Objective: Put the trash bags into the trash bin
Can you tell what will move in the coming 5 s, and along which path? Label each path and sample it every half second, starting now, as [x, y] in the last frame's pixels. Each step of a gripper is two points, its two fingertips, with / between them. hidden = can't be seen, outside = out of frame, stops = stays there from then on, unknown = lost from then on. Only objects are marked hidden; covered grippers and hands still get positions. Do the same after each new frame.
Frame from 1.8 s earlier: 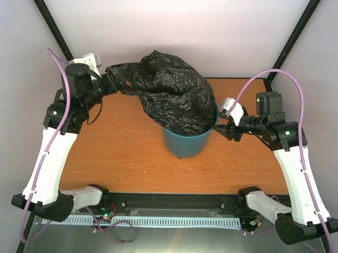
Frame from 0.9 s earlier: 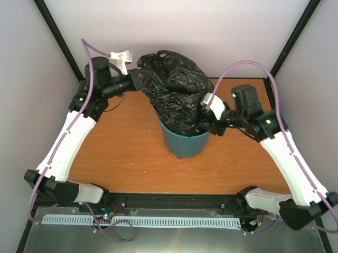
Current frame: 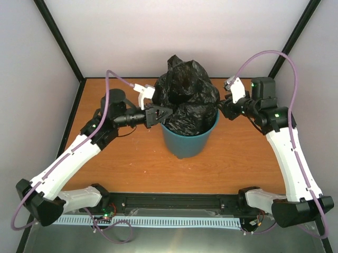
black trash bag: [187, 99] [185, 100] [188, 104] [189, 107] [190, 106] [190, 106] [190, 105] [192, 106] [193, 110] [191, 114] [192, 119]
robot's left gripper: [172, 111]/[172, 111] [168, 108]/[168, 108] [182, 108]/[182, 108] [185, 113]/[185, 113] [184, 112]/[184, 112] [182, 112]/[182, 112] [179, 113]/[179, 113] [167, 112]/[167, 112] [163, 125]/[163, 125] [158, 132]/[158, 132] [161, 138]/[161, 138]
robot's right gripper: [216, 104]/[226, 97] [199, 121]/[206, 112] [212, 115]/[221, 103] [199, 108]/[207, 94] [196, 111]/[205, 97] [192, 116]/[200, 101] [199, 104]/[203, 99] [229, 103]/[230, 103] [230, 116]/[230, 116] [226, 134]/[227, 134] [224, 132]/[225, 132]

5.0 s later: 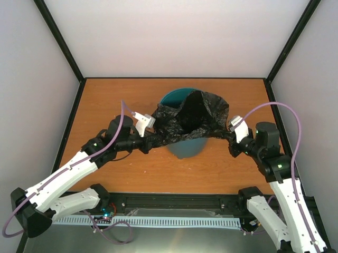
black trash bag: [192, 119] [193, 119] [193, 118] [194, 117] [193, 119] [192, 117] [191, 113] [190, 110] [189, 110] [191, 108] [190, 108]
robot's left gripper: [161, 138]/[161, 138] [165, 132]/[165, 132] [156, 129]/[165, 133] [141, 124]/[155, 136] [147, 113]/[164, 125] [149, 105]/[157, 110] [157, 99]/[157, 99] [158, 94]/[158, 94] [157, 100]/[157, 100] [155, 96]/[155, 96] [156, 98]/[156, 98]
robot's right gripper: [224, 133]/[224, 133] [219, 132]/[219, 132] [220, 133]/[228, 128] [234, 129]/[255, 116] [223, 129]/[241, 111] [225, 111]/[233, 105] [225, 98]/[227, 97] [217, 94]/[218, 93] [213, 93]/[213, 93] [217, 91]/[217, 91] [213, 93]/[216, 92]

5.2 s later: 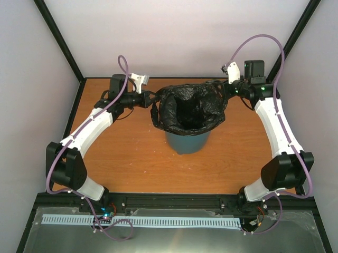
robot's left gripper: [158, 96]/[158, 96] [158, 98]/[158, 98] [159, 102]/[159, 102] [158, 108]/[158, 108] [149, 112]/[154, 112] [143, 123]/[153, 122] [151, 124]/[158, 123] [158, 123]/[162, 122] [161, 129]/[161, 129] [159, 131]/[159, 131] [158, 130]/[158, 130]
robot's right gripper: [216, 87]/[220, 85] [212, 97]/[214, 96] [209, 103]/[211, 102] [208, 109]/[210, 109] [218, 108]/[224, 107] [223, 123]/[232, 120] [221, 118]/[231, 115] [219, 117]/[223, 117] [216, 123]/[217, 123] [223, 120]/[226, 121] [216, 111]/[221, 112]

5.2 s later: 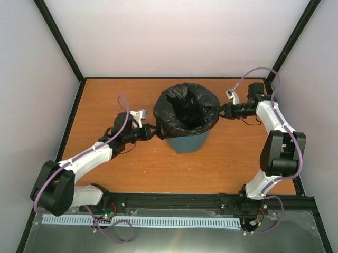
black trash bag: [186, 111] [185, 113] [185, 114] [185, 114] [182, 118] [173, 127] [171, 131] [173, 131] [173, 130] [174, 128] [175, 127]
teal trash bin: [186, 118] [186, 118] [186, 118] [186, 118] [183, 121] [175, 130] [172, 134] [173, 133] [173, 133] stops
robot's left gripper: [158, 129]/[158, 129] [158, 136]/[158, 136] [148, 134]/[158, 133] [139, 118]/[151, 117] [145, 100]/[157, 103] [160, 118]/[168, 123] [168, 129]/[177, 135] [173, 150]/[181, 157] [174, 155]/[181, 161] [178, 145]/[186, 151] [177, 148]/[185, 155]
robot's right gripper: [214, 113]/[216, 114] [213, 129]/[213, 129] [221, 121]/[227, 122] [219, 103]/[225, 103] [195, 118]/[199, 116] [198, 126]/[203, 123] [211, 123]/[218, 120] [211, 129]/[218, 125] stops

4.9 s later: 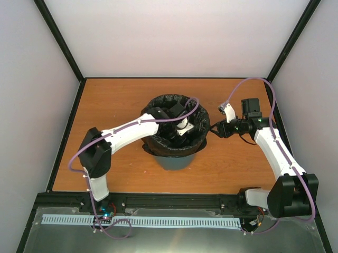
black trash bag: [175, 126] [174, 128] [174, 129] [174, 130] [176, 129] [180, 128] [181, 128] [180, 122] [180, 117] [180, 115] [181, 113]
teal trash bin: [175, 131] [174, 132] [174, 133] [174, 133] [175, 133] [180, 132] [181, 131] [180, 127] [180, 122] [180, 120] [181, 118]
robot's left gripper: [178, 146]/[186, 152] [178, 147]/[185, 152] [181, 136]/[191, 143] [163, 114]/[177, 125] [144, 122]/[159, 128] [153, 117]/[168, 122] [163, 132]/[167, 141] [180, 165]/[184, 178] [180, 149]/[186, 161] [187, 155]/[192, 172] [122, 90]/[145, 97]
robot's right gripper: [210, 129]/[217, 125] [209, 129]/[216, 125] [210, 129]/[216, 125] [210, 129]/[216, 125] [210, 129]/[216, 125] [216, 124]/[223, 120] [221, 129]/[230, 124] [220, 128]/[229, 124] [220, 128]/[229, 124] [221, 120]/[235, 113] [233, 91]/[253, 90]

